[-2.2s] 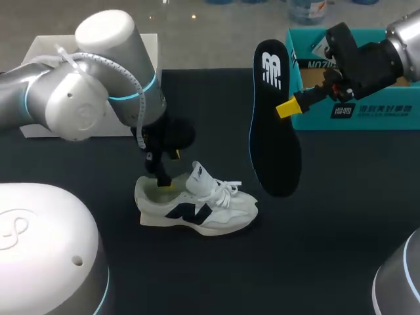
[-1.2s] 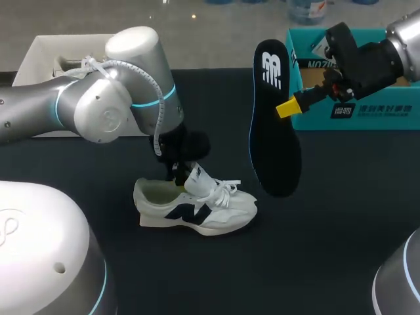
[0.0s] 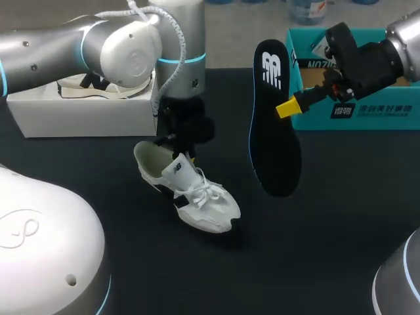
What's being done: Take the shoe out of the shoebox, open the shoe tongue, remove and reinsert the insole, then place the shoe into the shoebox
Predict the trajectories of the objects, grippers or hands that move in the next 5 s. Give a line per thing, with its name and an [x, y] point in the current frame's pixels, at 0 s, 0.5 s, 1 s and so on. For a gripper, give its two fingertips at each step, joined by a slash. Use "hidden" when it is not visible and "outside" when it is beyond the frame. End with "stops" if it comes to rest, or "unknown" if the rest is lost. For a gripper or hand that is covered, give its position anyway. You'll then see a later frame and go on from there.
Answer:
white sneaker: [188, 190] [185, 184] [192, 184] [201, 190] [210, 195] stops
black and blue insole: [274, 121] [274, 121] [274, 121] [274, 121] [274, 121] [274, 121] [274, 121] [276, 112] [295, 102] [290, 95] [280, 91]
robot's left gripper: [185, 170]/[184, 170] [186, 166]/[185, 166] [202, 164]/[200, 164] [210, 172]/[208, 172] [224, 181]/[221, 181] [239, 164]/[211, 162] [223, 133]/[190, 137] [222, 134]/[189, 140] [239, 98]/[211, 119] [247, 82]/[228, 108] [266, 87]/[258, 107]
robot's right gripper: [278, 113]/[278, 113] [278, 113]/[278, 113] [279, 113]/[278, 113] [278, 113]/[278, 113] [278, 113]/[278, 113] [278, 113]/[278, 113] [278, 113]/[278, 113] [279, 111]/[279, 111] [308, 91]/[308, 91] [297, 81]/[297, 82] [284, 77]/[284, 77]

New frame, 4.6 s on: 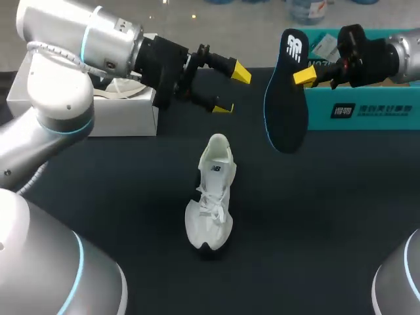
black and blue insole: [287, 94] [280, 93] [280, 99] [282, 99] [280, 102] [271, 103] [257, 100] [252, 98] [251, 97] [249, 96] [248, 94]
robot's left gripper: [248, 81]/[233, 107] [269, 87]/[262, 108] [273, 89]/[263, 109] [276, 97]/[269, 109] [279, 103]/[277, 107] [268, 100]/[268, 102] [258, 100]/[257, 101] [251, 93]/[250, 95] [252, 94]/[251, 96] [248, 93]/[248, 96] [247, 92]/[247, 95]
robot's right gripper: [294, 81]/[294, 81] [282, 77]/[282, 77] [282, 88]/[282, 88] [285, 86]/[285, 86] [282, 89]/[282, 90] [288, 84]/[283, 94] [300, 91]/[294, 108] [315, 104]/[310, 130] [320, 109]/[315, 134] stops

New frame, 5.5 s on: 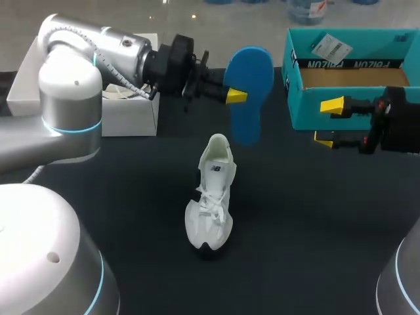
black and blue insole: [249, 93] [248, 95] [248, 98] [249, 103] [251, 112] [254, 116] stops
robot's left gripper: [247, 93]/[246, 96] [247, 90]/[246, 91] [248, 89]/[248, 88] [247, 90]/[247, 88] [250, 100]/[250, 98] [254, 103]/[254, 101] stops
robot's right gripper: [320, 109]/[315, 135] [320, 109]/[315, 135] [320, 109]/[315, 135] [320, 109]/[315, 135] [320, 109]/[315, 135] [318, 102]/[314, 127] [311, 93]/[309, 122] [294, 62]/[306, 100] [276, 58]/[305, 93] [256, 48]/[296, 72] [249, 67]/[294, 70]

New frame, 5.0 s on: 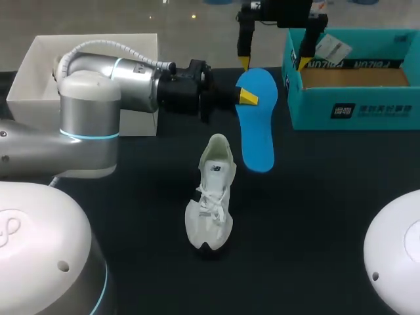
black and blue insole: [257, 118] [255, 120] [254, 119] [254, 118] [254, 119] [251, 118] [247, 116] stops
robot's left gripper: [257, 104]/[257, 102] [255, 106]/[255, 104] [252, 106]/[253, 104] [253, 104]/[253, 102] [253, 104]/[253, 102] [251, 103]/[251, 101] [246, 103]/[246, 101] stops
robot's right gripper: [248, 68]/[294, 69] [247, 73]/[292, 61] [242, 69]/[286, 60] [239, 68]/[285, 66] [237, 77]/[283, 75] [229, 67]/[274, 66] [240, 70]/[283, 77] [250, 71]/[288, 85] [259, 69]/[287, 89] [287, 79]/[299, 102] [298, 86]/[289, 110]

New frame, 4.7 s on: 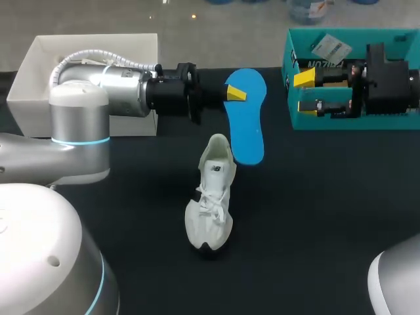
black and blue insole: [245, 114] [246, 114] [246, 114] [245, 112] [241, 102] [237, 90] [237, 82] [238, 84] [239, 89] [236, 100] [234, 98]
robot's left gripper: [245, 100]/[245, 98] [245, 100]/[245, 97] [246, 101]/[246, 98] [245, 97]/[245, 95] [242, 92]/[242, 91] [235, 85]/[235, 85] [236, 84]/[236, 86] [237, 87]/[237, 90] [238, 88]/[238, 91] [237, 100]/[237, 102] [235, 95]/[235, 98]
robot's right gripper: [294, 83]/[298, 105] [299, 87]/[287, 111] [295, 93]/[289, 118] stops

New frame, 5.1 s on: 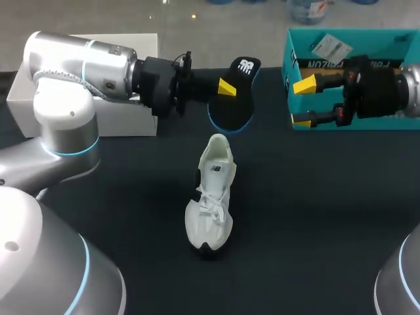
black and blue insole: [234, 96] [244, 95] [254, 94] [264, 93] [266, 91] [269, 84] [268, 71] [260, 58] [252, 51] [237, 59] [219, 75]
robot's left gripper: [235, 94]/[235, 96] [250, 93]/[250, 95] [258, 95]/[257, 97] [264, 92]/[264, 94] [262, 90]/[260, 102] [221, 80]/[208, 104] [185, 67]/[171, 89] [161, 53]/[147, 77] stops
robot's right gripper: [293, 92]/[292, 118] [286, 87]/[285, 113] [273, 91]/[273, 104] [269, 96]/[269, 101] [268, 96]/[269, 98] [274, 98]/[274, 99] [276, 82]/[276, 83] [264, 65]/[264, 66] [260, 63]/[260, 63] [240, 75]/[241, 75] [220, 87]/[221, 87]

